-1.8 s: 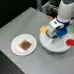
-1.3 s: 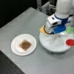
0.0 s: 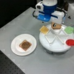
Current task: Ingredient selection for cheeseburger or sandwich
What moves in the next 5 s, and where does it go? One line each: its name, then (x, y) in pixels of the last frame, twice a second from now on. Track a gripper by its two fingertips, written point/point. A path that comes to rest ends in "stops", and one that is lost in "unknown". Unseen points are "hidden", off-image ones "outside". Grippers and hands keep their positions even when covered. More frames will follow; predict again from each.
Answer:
robot gripper: (43, 22)/(54, 26) (40, 20)/(49, 23) (37, 19)/(45, 22) (37, 21)/(44, 22) (37, 22)/(43, 21) (37, 23)/(41, 20) (37, 26)/(40, 21) (38, 28)/(40, 22) (39, 28)/(41, 22) (39, 28)/(42, 22) (40, 28)/(43, 22)

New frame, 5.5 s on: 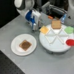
yellow cheese slice: (44, 30) (44, 30) (44, 30) (44, 30) (44, 30) (45, 29) (43, 28) (40, 28) (36, 28) (32, 29) (28, 33)
robot gripper: (41, 29)/(44, 23) (42, 29)/(44, 23) (42, 29)/(44, 23) (42, 28)/(44, 24) (42, 27)/(43, 25) (42, 27)/(43, 26) (41, 26)/(41, 25) (37, 25)/(38, 24) (34, 25)/(34, 24) (30, 26)/(31, 26) (26, 30)/(27, 29)

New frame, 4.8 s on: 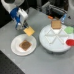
yellow cheese slice: (29, 31) (27, 35) (24, 37) (23, 39) (23, 42) (24, 42) (24, 43) (24, 43) (24, 43) (25, 43) (25, 44)
robot gripper: (27, 28)/(28, 28) (25, 32)/(26, 32) (22, 34)/(24, 33) (21, 36)/(23, 35) (21, 38)/(23, 38) (22, 39)/(23, 38) (22, 39)/(24, 39) (22, 39)/(24, 39) (22, 39)/(24, 39) (23, 39)/(24, 39) (22, 39)/(25, 39)

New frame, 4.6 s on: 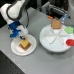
yellow cheese slice: (25, 43) (26, 44) stops
robot gripper: (23, 39)/(24, 39) (22, 39)/(25, 39) (22, 38)/(26, 38) (23, 37)/(28, 37) (23, 35)/(29, 35) (26, 31)/(32, 33) (31, 26)/(38, 30) (37, 25)/(46, 29) (44, 24)/(54, 28) (48, 25)/(59, 29) (50, 29)/(61, 33)

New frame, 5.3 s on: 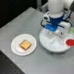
robot gripper: (51, 30)/(62, 34) (51, 30)/(62, 34) (51, 31)/(62, 34) (51, 32)/(62, 35) (51, 32)/(62, 36) (52, 33)/(62, 37) (52, 33)/(62, 37) (52, 34)/(62, 37) (52, 34)/(62, 37) (52, 34)/(61, 37) (52, 35)/(62, 37)

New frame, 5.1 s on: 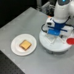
plain bread slice: hidden hidden hidden (48, 26) (47, 27) (45, 28) (45, 28) stops
red tomato slice: (71, 41) (72, 39) (72, 37) (72, 36) (71, 34) (71, 33) (71, 32) stops
robot gripper: (52, 35)/(62, 37) (52, 36)/(62, 36) (53, 36)/(62, 35) (53, 37)/(62, 35) (53, 38)/(61, 34) (54, 38)/(61, 33) (54, 38)/(60, 33) (53, 38)/(61, 33) (53, 38)/(62, 33) (53, 37)/(62, 32) (54, 35)/(63, 31)

